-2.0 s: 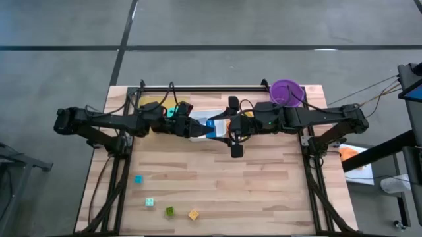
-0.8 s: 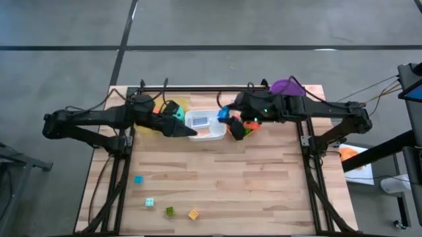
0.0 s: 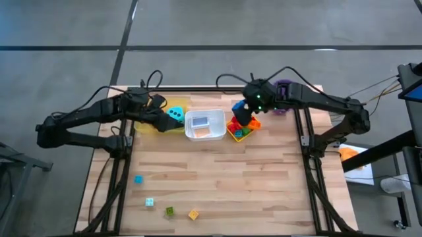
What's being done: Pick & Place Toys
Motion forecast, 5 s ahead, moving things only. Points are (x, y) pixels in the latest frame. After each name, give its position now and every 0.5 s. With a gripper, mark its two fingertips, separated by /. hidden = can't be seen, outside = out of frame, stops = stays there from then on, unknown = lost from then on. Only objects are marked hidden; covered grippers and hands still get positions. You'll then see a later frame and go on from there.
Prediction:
long blue toy brick: (239, 107) (245, 120) (241, 126) (239, 130) (238, 133) hidden hidden hidden hidden (238, 134) (238, 134)
robot's left gripper: (178, 122)/(183, 126) (178, 122)/(183, 125) (178, 121)/(184, 125) (178, 121)/(184, 125) (177, 121)/(184, 124) (177, 121)/(184, 124) (177, 121)/(184, 124) (177, 121)/(184, 124) (176, 127)/(182, 131) (172, 133)/(178, 136) (164, 149)/(173, 152)
robot's right gripper: (235, 109)/(242, 102) (243, 127)/(244, 115) (239, 132)/(236, 121) (237, 133)/(232, 123) (239, 135)/(234, 125) (240, 136)/(235, 127) (241, 137)/(235, 126) (243, 138)/(234, 125) (240, 135)/(233, 122) (241, 135)/(234, 121) (239, 129)/(237, 113)

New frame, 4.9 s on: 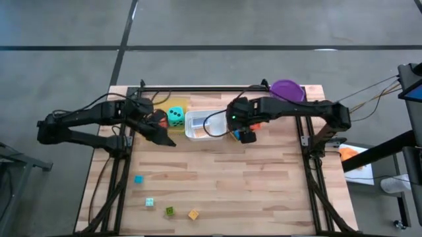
teal square toy brick: (138, 179) (138, 179) (138, 179) (138, 179) (138, 180) (138, 180) (138, 180) hidden hidden hidden (196, 122)
robot's left gripper: (169, 143)/(176, 146) (143, 165)/(158, 172) (139, 168)/(144, 184) (137, 177)/(141, 190) (135, 176)/(139, 189) (139, 174)/(140, 187) (140, 173)/(139, 186) (140, 178)/(139, 183) (150, 185)/(151, 191) (188, 150)/(189, 152) (199, 124)/(198, 124)
robot's right gripper: (238, 131)/(235, 115) (234, 129)/(236, 113) (234, 132)/(235, 115) (234, 137)/(235, 120) (234, 138)/(235, 121) (234, 138)/(235, 122) (233, 139)/(235, 122) (233, 139)/(235, 123) (229, 141)/(229, 123) (224, 138)/(223, 118) (211, 132)/(211, 111)

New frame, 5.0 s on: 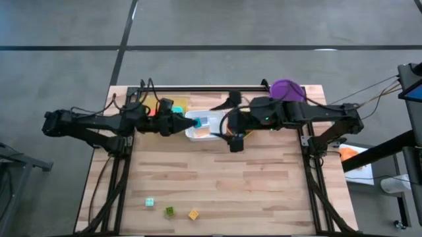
teal square toy brick: (196, 122) (199, 126) (202, 129) (202, 123) (205, 106) hidden hidden hidden hidden (246, 112) (246, 113)
robot's left gripper: (199, 124)/(198, 124) (206, 129)/(204, 130) (206, 129)/(204, 130) (206, 121)/(202, 123) (200, 104)/(201, 105) (196, 104)/(198, 105) (195, 109)/(198, 110) stops
robot's right gripper: (211, 132)/(211, 111) (202, 137)/(200, 116) (200, 133)/(199, 125) (200, 128)/(200, 120) (201, 109)/(203, 103) (207, 99)/(211, 95) (232, 97)/(237, 97) (235, 109)/(239, 107) (241, 115)/(245, 114) stops

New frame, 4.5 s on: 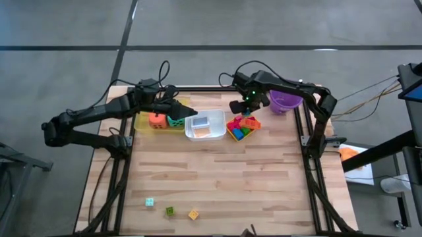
robot's left gripper: (193, 111)/(197, 114) (193, 111)/(197, 113) (193, 111)/(197, 113) (193, 111)/(197, 113) (193, 111)/(197, 113) (193, 111)/(197, 113) (193, 111)/(197, 113) (193, 111)/(197, 113) (193, 111)/(197, 113) (193, 111)/(197, 113) (191, 120)/(194, 124)
robot's right gripper: (243, 115)/(247, 113) (242, 115)/(246, 114) (242, 116)/(246, 114) (242, 116)/(246, 115) (241, 116)/(245, 115) (242, 117)/(246, 116) (239, 118)/(248, 116) (239, 118)/(248, 115) (239, 117)/(249, 115) (239, 113)/(249, 111) (236, 109)/(245, 106)

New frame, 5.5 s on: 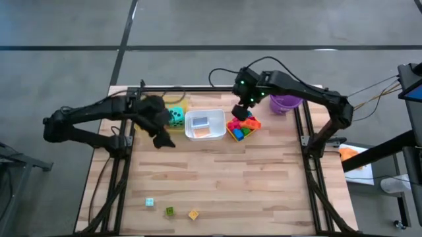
pale blue square toy brick: (150, 202) hidden hidden hidden hidden hidden hidden hidden hidden hidden (196, 137)
robot's left gripper: (170, 137)/(175, 146) (152, 173)/(167, 175) (142, 196)/(158, 199) (143, 203)/(158, 207) (143, 203)/(157, 205) (146, 204)/(155, 205) (148, 205)/(154, 206) (170, 197)/(174, 197) (194, 140)/(194, 140) (201, 140)/(200, 140) (201, 140)/(200, 140)
robot's right gripper: (233, 114)/(238, 105) (239, 124)/(241, 112) (242, 134)/(244, 123) (233, 134)/(235, 122) (233, 137)/(233, 125) (233, 137)/(234, 125) (233, 138)/(234, 126) (233, 149)/(230, 135) (219, 153)/(216, 136) (207, 148)/(205, 130) (198, 149)/(196, 131)

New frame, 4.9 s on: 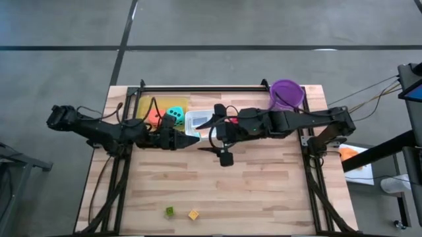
robot's left gripper: (201, 140)/(200, 140) (201, 142)/(200, 142) (201, 143)/(199, 143) (202, 142)/(197, 140) (202, 140)/(196, 137) (202, 131)/(198, 128) (190, 138)/(191, 138) (171, 144)/(177, 148) stops
robot's right gripper: (199, 148)/(197, 130) (196, 146)/(195, 136) (195, 145)/(194, 137) (195, 146)/(194, 139) (196, 143)/(195, 136) (201, 139)/(201, 133) (212, 137)/(212, 132) (229, 127)/(229, 121) (237, 129)/(236, 125) stops

